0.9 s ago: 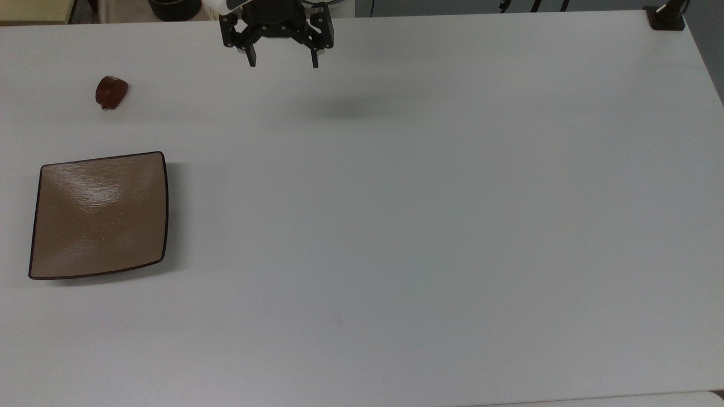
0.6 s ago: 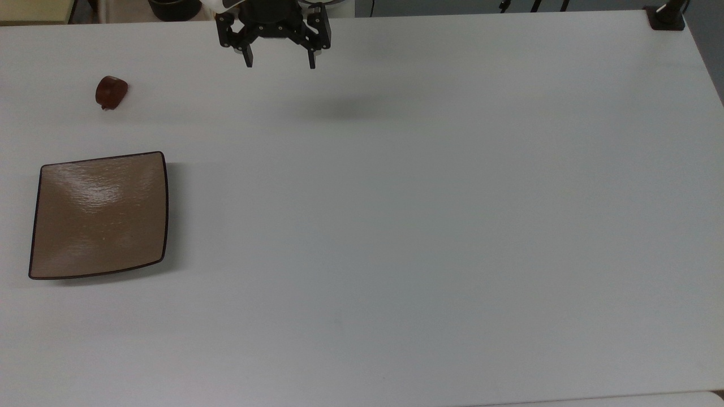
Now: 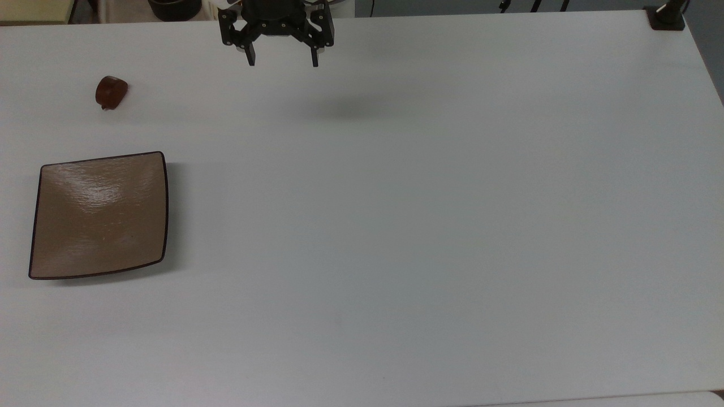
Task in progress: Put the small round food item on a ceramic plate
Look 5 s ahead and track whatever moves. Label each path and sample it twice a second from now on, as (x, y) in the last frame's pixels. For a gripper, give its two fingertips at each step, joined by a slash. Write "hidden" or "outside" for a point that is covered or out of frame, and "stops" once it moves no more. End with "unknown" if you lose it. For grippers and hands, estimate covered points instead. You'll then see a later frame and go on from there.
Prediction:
gripper: (255, 62)/(312, 63) (254, 60)/(312, 61) (249, 58)/(308, 60) (241, 55)/(300, 57) (197, 46)/(258, 49) (135, 38)/(195, 39) (95, 60)/(150, 64) (79, 66)/(130, 74) (73, 74)/(122, 84) (87, 86)/(131, 94) (103, 91)/(112, 93)

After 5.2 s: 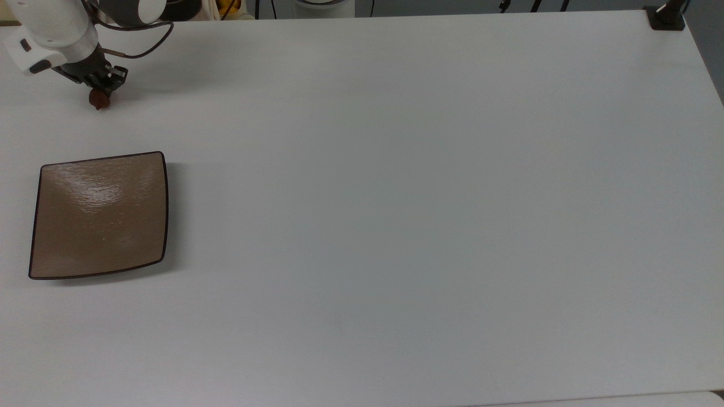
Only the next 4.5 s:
small reddish-brown food item: (102, 95) (91, 114) (92, 141) (92, 182) (95, 209) stops
gripper: (102, 91)/(107, 93) (90, 112)/(96, 113) (94, 138)/(103, 140) (95, 180)/(105, 185) (80, 187)/(116, 209) (73, 182)/(110, 206) (101, 120)/(147, 139) (173, 72)/(225, 84) (216, 63)/(270, 71) (247, 63)/(303, 68)

